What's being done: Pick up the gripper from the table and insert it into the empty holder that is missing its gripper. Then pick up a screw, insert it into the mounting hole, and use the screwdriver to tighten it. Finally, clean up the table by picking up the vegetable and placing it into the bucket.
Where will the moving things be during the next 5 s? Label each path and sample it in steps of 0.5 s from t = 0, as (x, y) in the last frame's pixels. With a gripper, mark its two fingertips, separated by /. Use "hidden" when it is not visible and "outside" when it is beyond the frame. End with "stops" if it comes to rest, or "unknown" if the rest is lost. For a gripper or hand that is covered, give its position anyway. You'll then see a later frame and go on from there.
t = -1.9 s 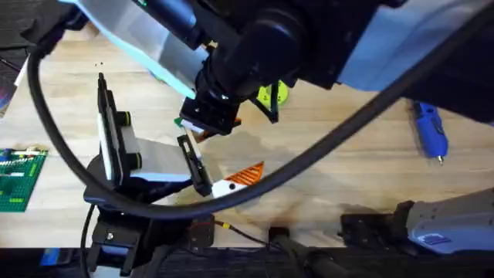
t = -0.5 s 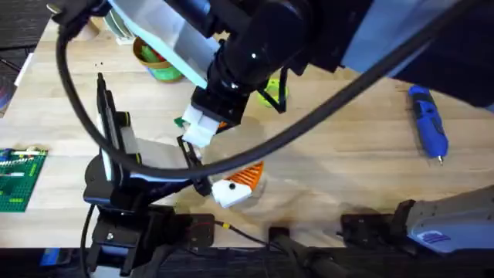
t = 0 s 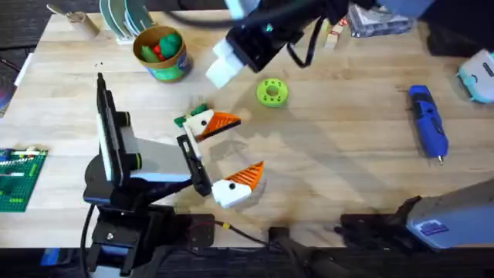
left gripper: (241, 121)/(264, 161) (245, 128)/(259, 152) (245, 129)/(254, 143) (245, 129)/(249, 134) (245, 129)/(247, 130) stops
right gripper: (218, 77)/(202, 31) (262, 32)/(259, 0) outside outside outside (420, 94)/(470, 99) (409, 105)/(453, 106) (406, 109)/(445, 109) (406, 111)/(441, 111) (407, 112)/(437, 113) (408, 111)/(437, 113)

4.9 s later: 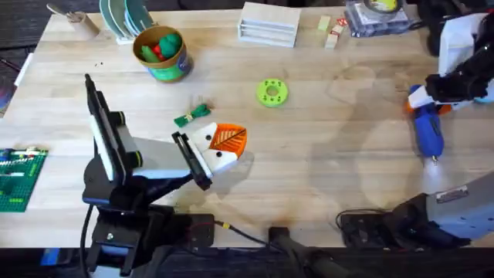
blue electric screwdriver: (426, 123) (426, 123) (445, 99) (442, 69) (417, 48) (365, 44) (275, 36) (214, 44) (200, 52) (198, 53) (206, 52)
right gripper: (408, 111)/(437, 113) (408, 111)/(437, 113) (432, 87)/(461, 91) (431, 54)/(458, 56) (405, 31)/(430, 30) (354, 28)/(373, 23) (260, 11)/(280, 7) (192, 28)/(220, 11) (174, 47)/(205, 21) (172, 51)/(203, 25) (182, 53)/(211, 29)

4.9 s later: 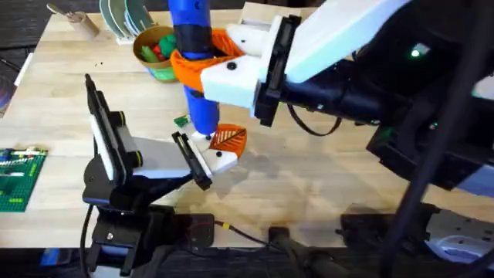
blue electric screwdriver: (196, 54) (246, 46) (295, 37) hidden hidden (333, 68) stops
left gripper: (245, 129)/(247, 130) (245, 129)/(247, 130) (245, 129)/(247, 130) (245, 129)/(247, 130) (245, 129)/(247, 130) (239, 120)/(254, 141) (233, 113)/(260, 149) (224, 109)/(253, 142) (172, 94)/(218, 109) (114, 77)/(176, 83) (149, 79)/(196, 96)
right gripper: (171, 55)/(201, 29) (225, 46)/(250, 28) (279, 37)/(300, 27) (310, 63)/(317, 49) (317, 87)/(322, 53) (306, 92)/(321, 46) (290, 79)/(316, 46) (278, 69)/(308, 46) (275, 65)/(305, 41) stops

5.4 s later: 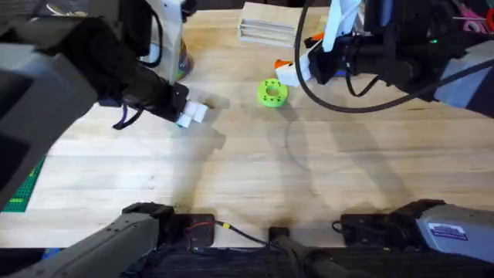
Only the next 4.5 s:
green toy asparagus bundle: (192, 115) (192, 115) (196, 117) (201, 119) (194, 63) (156, 34) (155, 43) (154, 49) stops
left gripper: (171, 85)/(209, 113) (187, 99)/(219, 133) (195, 108)/(215, 131) (201, 117)/(207, 123) (191, 61)/(197, 66) (154, 34)/(161, 36) (148, 42)/(167, 41) (137, 39)/(173, 34) (108, 18)/(162, 13) (80, 4)/(139, 4)
right gripper: (274, 63)/(304, 40) (274, 63)/(304, 40) (274, 63)/(304, 40) (274, 63)/(304, 40) (274, 63)/(304, 40) (274, 63)/(304, 40) (275, 65)/(305, 43) (275, 66)/(305, 45) (277, 60)/(306, 43) (281, 49)/(309, 36)

